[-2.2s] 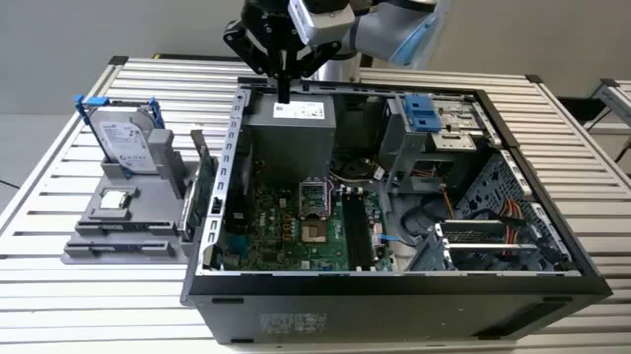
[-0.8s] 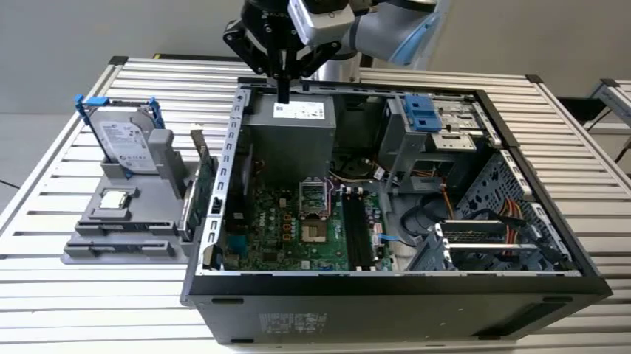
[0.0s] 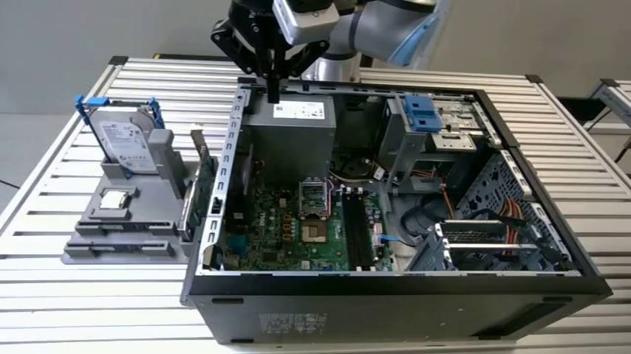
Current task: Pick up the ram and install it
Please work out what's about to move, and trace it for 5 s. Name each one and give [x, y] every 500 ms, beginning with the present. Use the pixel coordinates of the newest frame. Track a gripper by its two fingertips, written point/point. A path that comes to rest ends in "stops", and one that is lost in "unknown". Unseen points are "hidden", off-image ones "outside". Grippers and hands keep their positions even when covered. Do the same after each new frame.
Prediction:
gripper: [276, 99]/[276, 99] [271, 99]/[271, 99] [268, 99]/[268, 99] [265, 99]/[265, 99] [263, 99]/[263, 99] [261, 99]/[261, 99] [259, 99]/[259, 99] [257, 99]/[257, 99] stops

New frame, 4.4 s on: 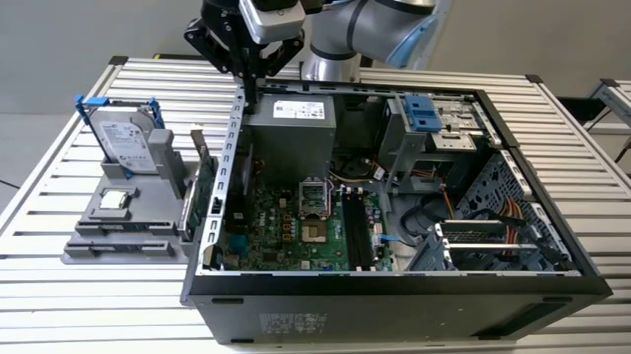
gripper: [254, 99]/[254, 99] [253, 99]/[253, 99] [251, 99]/[251, 99] [250, 98]/[250, 98] [248, 98]/[248, 98] [247, 98]/[247, 98] [242, 98]/[242, 98] [236, 98]/[236, 98] [229, 98]/[229, 98] [223, 98]/[223, 98] [217, 98]/[217, 98]

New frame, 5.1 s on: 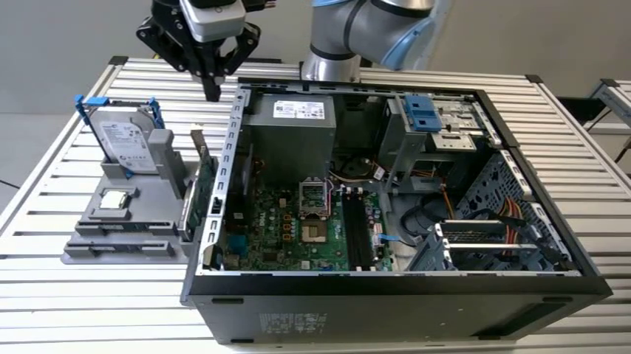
gripper: [216, 98]/[216, 98] [210, 97]/[210, 97] [205, 97]/[205, 97] [199, 97]/[199, 97] [194, 97]/[194, 97] [189, 97]/[189, 97] [183, 97]/[183, 97] [177, 96]/[177, 96] [170, 96]/[170, 96] [164, 96]/[164, 96] [157, 96]/[157, 96]

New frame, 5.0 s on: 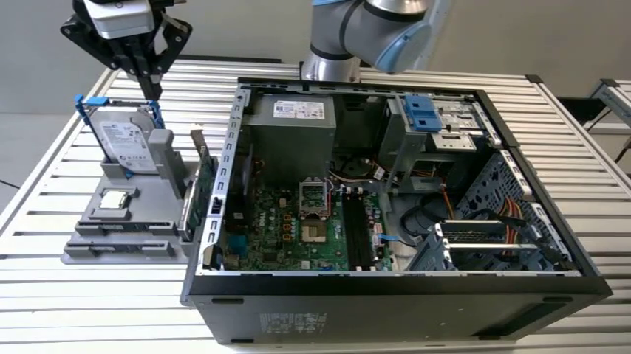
gripper: [157, 96]/[157, 96] [151, 96]/[151, 96] [145, 96]/[145, 96] [139, 95]/[139, 95] [133, 95]/[133, 95] [127, 95]/[127, 95] [121, 95]/[121, 95] [114, 95]/[114, 95] [107, 95]/[107, 95] [100, 94]/[100, 94] [94, 94]/[94, 94]

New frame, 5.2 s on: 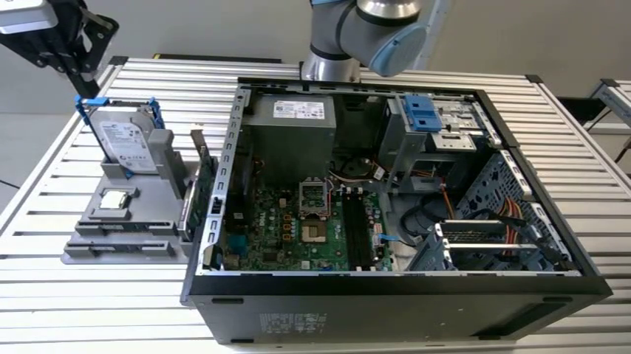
gripper: [92, 94]/[92, 94] [90, 94]/[90, 94] [90, 94]/[90, 94] [90, 94]/[90, 94] [89, 96]/[89, 96] [88, 98]/[88, 98] [87, 99]/[87, 99] [86, 101]/[86, 101] [85, 104]/[85, 104] [83, 106]/[83, 106] [82, 109]/[82, 109]

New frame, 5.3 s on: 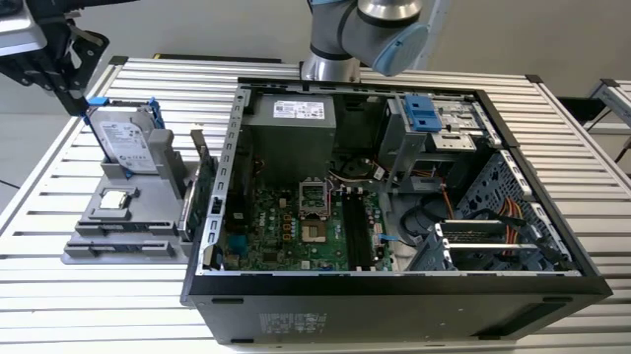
gripper: [81, 111]/[81, 111] [79, 113]/[79, 113] [77, 116]/[77, 116] [76, 118]/[76, 118] [76, 120]/[76, 120] [77, 122]/[77, 122] [78, 124]/[78, 124] [76, 127]/[76, 127] [74, 131]/[74, 131] [73, 134]/[73, 134] [71, 136]/[71, 136]

